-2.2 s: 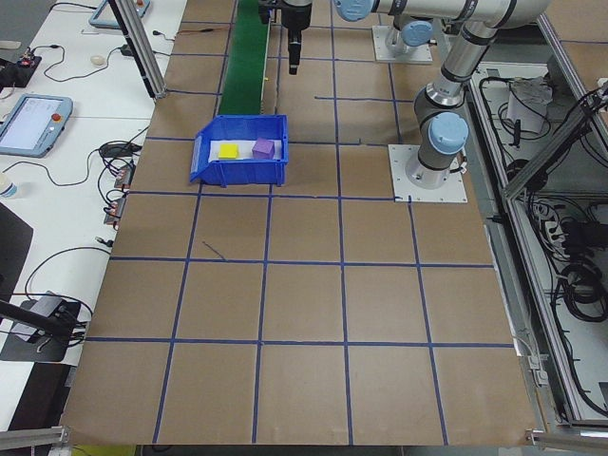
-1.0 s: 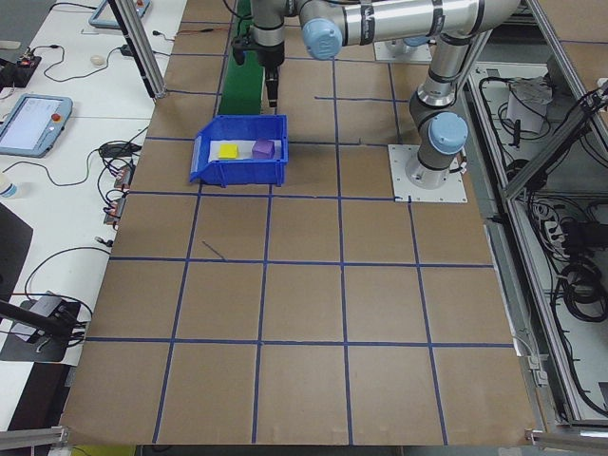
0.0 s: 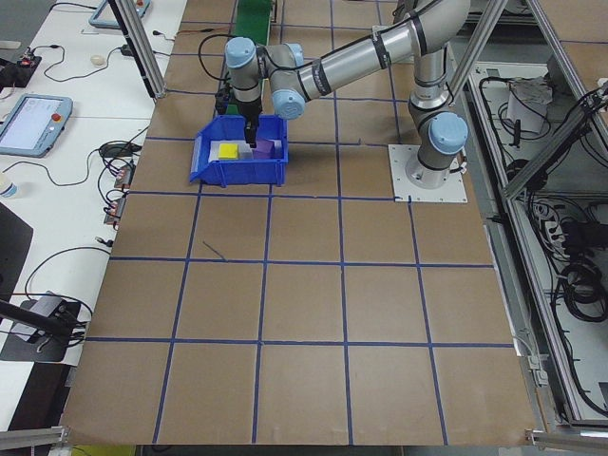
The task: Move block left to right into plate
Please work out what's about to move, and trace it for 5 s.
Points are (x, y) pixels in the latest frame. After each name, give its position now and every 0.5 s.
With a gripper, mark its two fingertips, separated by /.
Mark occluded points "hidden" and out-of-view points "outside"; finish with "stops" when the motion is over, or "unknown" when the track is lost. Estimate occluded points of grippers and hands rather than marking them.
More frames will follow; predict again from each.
purple block: (263, 149) (263, 149) (260, 146) (250, 136) (240, 126) (234, 104) (233, 93) (236, 94) (238, 95) (238, 90) (238, 86)
robot's left gripper: (253, 146)/(256, 127) (261, 154)/(264, 135) (268, 156)/(269, 149) (260, 150)/(260, 147) (248, 131)/(248, 127) (240, 106)/(240, 102) (241, 94)/(241, 87) (242, 102)/(243, 84) (241, 94)/(241, 75) (231, 121)/(231, 102) (222, 150)/(223, 130)

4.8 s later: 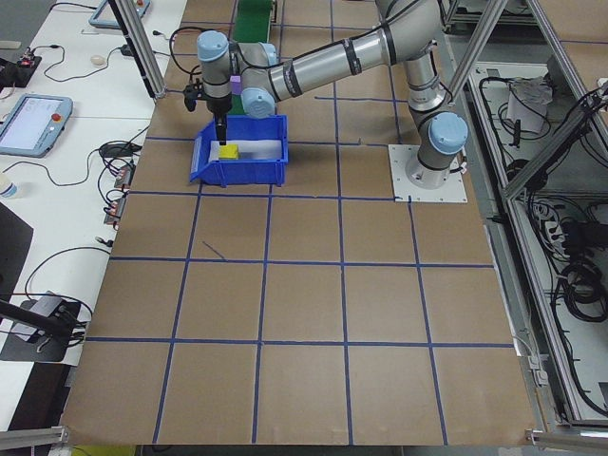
purple block: (238, 86) hidden hidden hidden hidden hidden hidden hidden hidden hidden (247, 34)
yellow block: (228, 152) (228, 152) (231, 141) (235, 123) (239, 105) (241, 98) (241, 98) (242, 99) (244, 98) (246, 95) (247, 89)
robot's left gripper: (223, 142)/(223, 123) (225, 157)/(225, 138) (226, 159)/(226, 151) (224, 153)/(224, 148) (234, 119)/(234, 113) (239, 89)/(239, 83) (238, 94)/(239, 88) (238, 103)/(240, 92) (242, 108)/(244, 91) (241, 94)/(244, 77) (258, 92)/(257, 73)
robot's right gripper: outside outside outside outside outside outside (257, 17)/(258, 9) (238, 29)/(242, 24) (237, 34)/(242, 29) (237, 34)/(242, 29) (244, 41)/(246, 38)

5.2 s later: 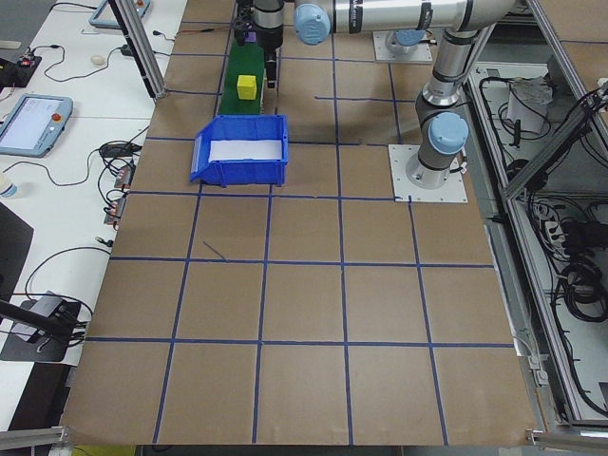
yellow block: (247, 86) (247, 81) (248, 76) (249, 70) (249, 65) (250, 60) (251, 54) (251, 49) (252, 44) (252, 39) (253, 35)
robot's left gripper: (272, 86)/(271, 68) (286, 82)/(286, 63) (277, 79)/(278, 59) (276, 74)/(277, 55) (288, 76)/(287, 57) stops
robot's right gripper: (246, 39)/(247, 37) outside outside outside outside outside outside (252, 8)/(258, 4) (247, 20)/(256, 18) (245, 25)/(255, 24) (245, 27)/(254, 26)

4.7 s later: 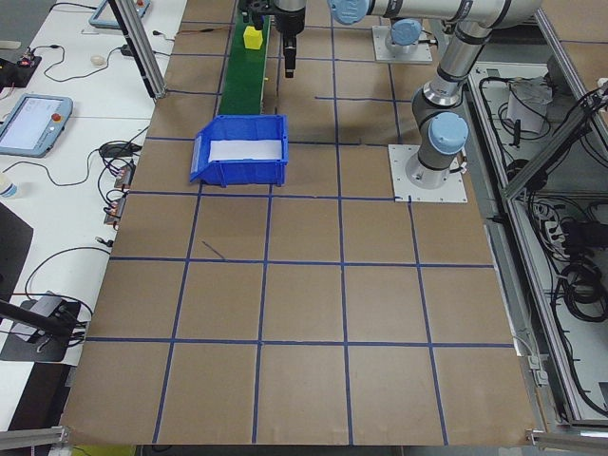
yellow block: (253, 37) (253, 34) (254, 31) (257, 22) hidden hidden hidden hidden hidden hidden hidden
robot's right gripper: (245, 26)/(254, 24) (245, 28)/(254, 27) (249, 39)/(254, 37) (255, 37)/(258, 35) (270, 2)/outside outside outside outside outside outside outside

